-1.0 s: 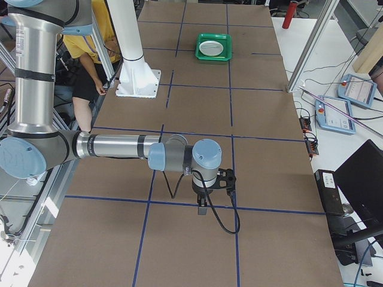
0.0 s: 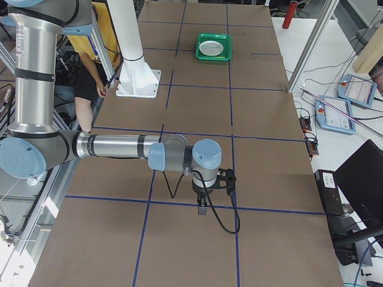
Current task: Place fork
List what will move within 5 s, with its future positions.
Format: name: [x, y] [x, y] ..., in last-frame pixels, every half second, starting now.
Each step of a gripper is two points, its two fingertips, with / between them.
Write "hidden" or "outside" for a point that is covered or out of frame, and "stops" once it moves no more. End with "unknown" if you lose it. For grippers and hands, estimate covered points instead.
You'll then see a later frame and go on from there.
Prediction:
pale plastic fork: [211, 48] [211, 48] [211, 48] [211, 48] [211, 48] [211, 48] [211, 48] [211, 47] [212, 44] [215, 38] [216, 34]
right gripper: outside [221, 5]/[221, 4] [219, 18]/[219, 16] [216, 32]/[216, 30] [213, 46]/[213, 44] [212, 49]/[212, 46] [211, 49]/[211, 47] [211, 48]/[211, 47] [212, 45]/[212, 43] [215, 39]/[215, 38] [216, 36]/[216, 34]

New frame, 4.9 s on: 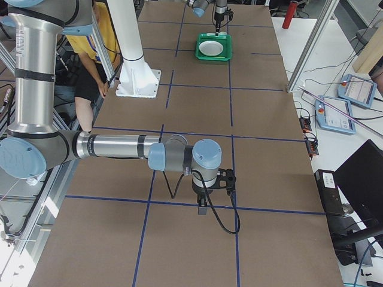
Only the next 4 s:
right gripper: [217, 35]/[217, 34] [216, 37]/[216, 36] [215, 39]/[215, 37] [218, 34]/[218, 32] [221, 29]/[221, 27] outside outside outside outside

